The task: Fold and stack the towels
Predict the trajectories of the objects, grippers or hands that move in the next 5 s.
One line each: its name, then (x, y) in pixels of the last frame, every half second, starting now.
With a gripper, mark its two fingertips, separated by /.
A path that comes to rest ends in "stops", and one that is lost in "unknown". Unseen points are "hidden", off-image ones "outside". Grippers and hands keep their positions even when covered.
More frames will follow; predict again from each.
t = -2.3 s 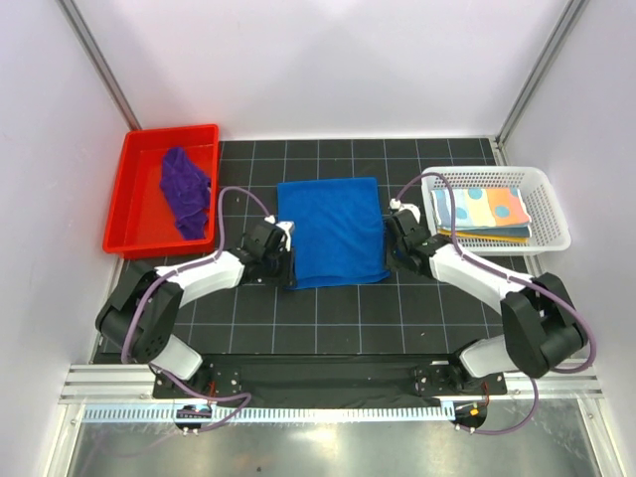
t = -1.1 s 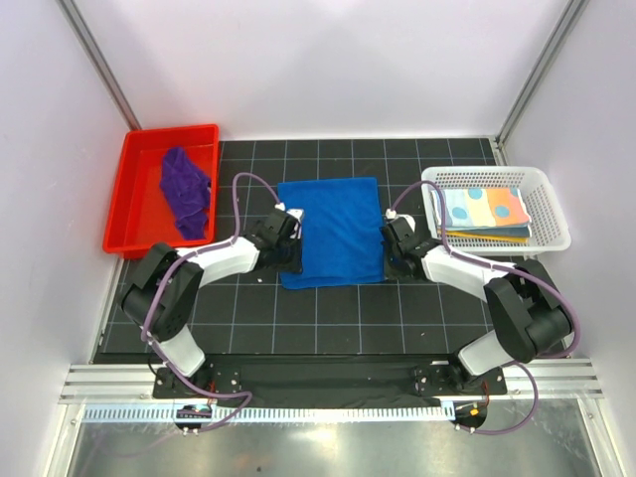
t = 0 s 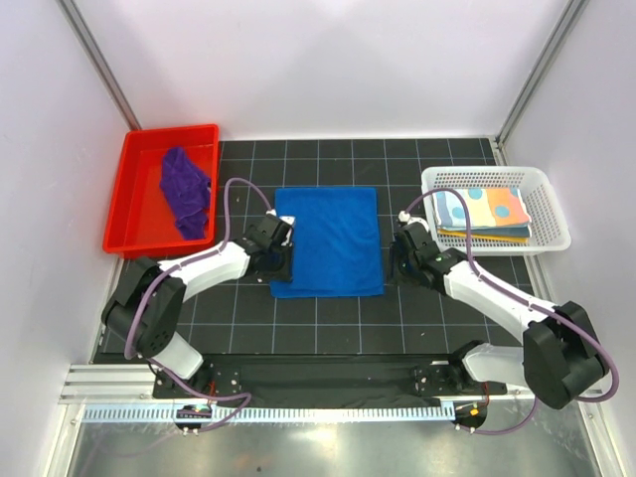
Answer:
left gripper: (282, 281)/(290, 281) (286, 275)/(294, 275) (285, 279)/(293, 279) (282, 282)/(290, 282) (280, 283)/(288, 283) (280, 283)/(288, 283) (282, 224)/(295, 223) (285, 199)/(298, 198) (283, 195)/(294, 194) stops
right gripper: (390, 279)/(399, 283) (380, 285)/(388, 286) (377, 285)/(385, 286) (377, 285)/(385, 286) (380, 284)/(388, 285) (382, 291)/(390, 293) (366, 231)/(378, 233) (352, 202)/(365, 204) (354, 194)/(366, 197) (361, 192)/(373, 195) (370, 188)/(383, 191)

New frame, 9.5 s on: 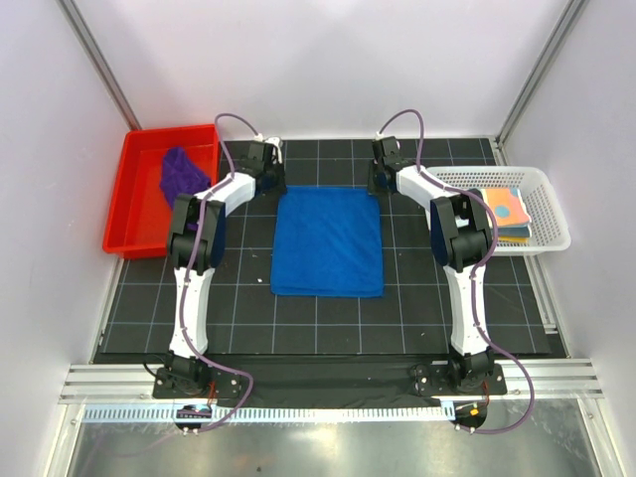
blue towel: (327, 241) (323, 226) (324, 233) (323, 246) (323, 248) stops
left gripper: (282, 194)/(286, 193) (277, 176)/(281, 173) (274, 195)/(278, 191) (270, 219)/(274, 215) (269, 229)/(273, 225) (268, 238)/(272, 234) (266, 248)/(270, 244) (265, 256)/(274, 247) (274, 233)/(284, 224) (283, 240)/(293, 234) (291, 249)/(301, 247)
right gripper: (369, 194)/(375, 195) (371, 182)/(376, 184) (374, 193)/(378, 197) (371, 223)/(375, 227) (372, 234)/(376, 238) (373, 244)/(377, 248) (372, 252)/(376, 256) (370, 258)/(378, 265) (364, 245)/(375, 251) (362, 248)/(373, 252) (361, 254)/(372, 256)

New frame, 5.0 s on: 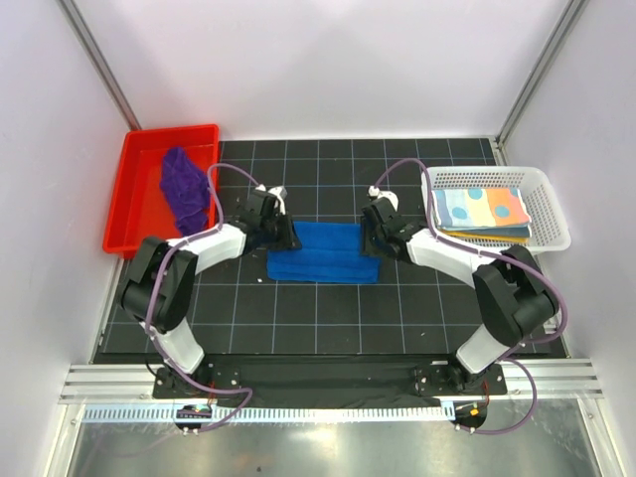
blue towel: (323, 252) (323, 252) (323, 252) (323, 252) (323, 252) (323, 252) (323, 252) (324, 252) (333, 251) (366, 238) (402, 223)
left gripper: (291, 249)/(301, 247) (288, 262)/(298, 260) (285, 266)/(296, 262) (279, 274)/(289, 271) (277, 275)/(286, 272) (280, 268)/(290, 260) (278, 274)/(289, 267) (279, 277)/(290, 270) (281, 274)/(293, 266) (277, 275)/(289, 268) (273, 278)/(285, 270)
right gripper: (361, 254)/(372, 256) (363, 266)/(374, 268) (366, 272)/(376, 274) (368, 280)/(378, 281) (369, 274)/(379, 276) (368, 258)/(379, 260) (362, 257)/(374, 258) (361, 254)/(370, 256) (363, 251)/(370, 251) (385, 230)/(391, 230) (409, 205)/(415, 205)

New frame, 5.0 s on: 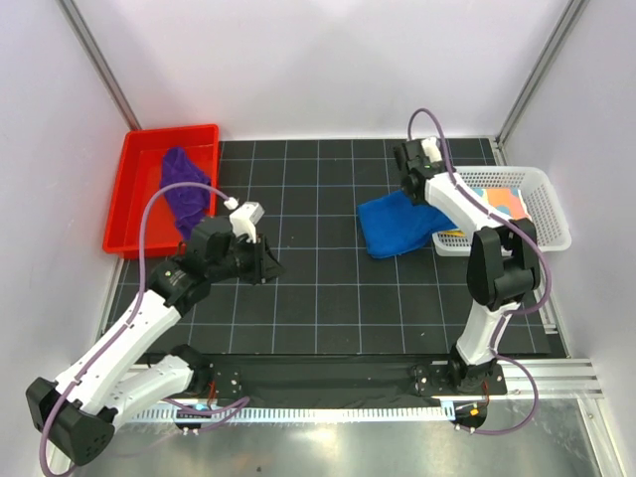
blue towel: (405, 222) (432, 211) (449, 203) (463, 204) (477, 206) (483, 209) stops
left gripper: (272, 278)/(284, 270) (257, 285)/(269, 276) (250, 288)/(263, 278) (250, 289)/(263, 279) (251, 290)/(263, 280) (251, 290)/(264, 280) (248, 283)/(261, 273) (215, 220)/(231, 211) (188, 174)/(205, 167) (179, 180)/(195, 176) (182, 183)/(194, 179)
right gripper: (411, 203)/(417, 203) (432, 196)/(438, 197) (446, 194)/(452, 195) (457, 193)/(463, 194) (467, 190)/(473, 191) (476, 188)/(483, 190) (477, 172)/(492, 176) (412, 173)/(429, 178) (362, 176)/(381, 181) (356, 181)/(375, 186) (355, 181)/(374, 186)

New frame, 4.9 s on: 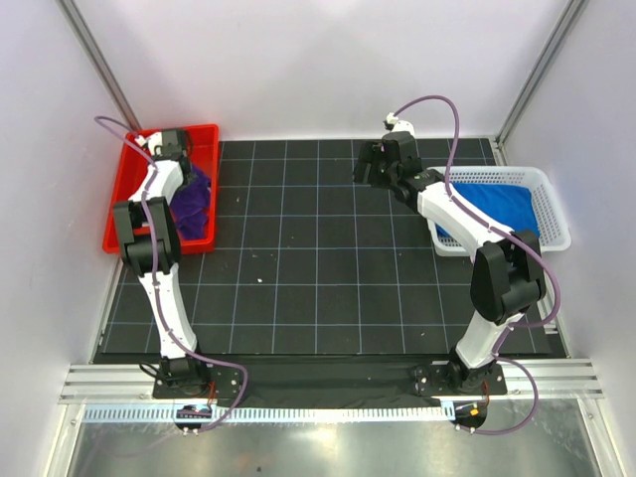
purple towel: (187, 194) (187, 194) (214, 195) (241, 196) (294, 258) (316, 286) stops
left gripper: (181, 183)/(194, 179) (187, 184)/(193, 181) (243, 188)/(249, 185) (299, 193)/(305, 190) (373, 279)/(380, 277) (317, 265)/(330, 258) (252, 252)/(265, 243) (226, 256)/(239, 246) (209, 255)/(221, 244) (206, 252)/(216, 242) (212, 251)/(223, 240)
right gripper: (355, 181)/(374, 186) (355, 181)/(374, 186) (357, 181)/(376, 186) (359, 182)/(378, 187) (376, 177)/(394, 184) (335, 203)/(353, 206) (283, 243)/(298, 248) (256, 265)/(270, 272) (247, 273)/(261, 281) (253, 274)/(264, 281) (270, 253)/(278, 258)

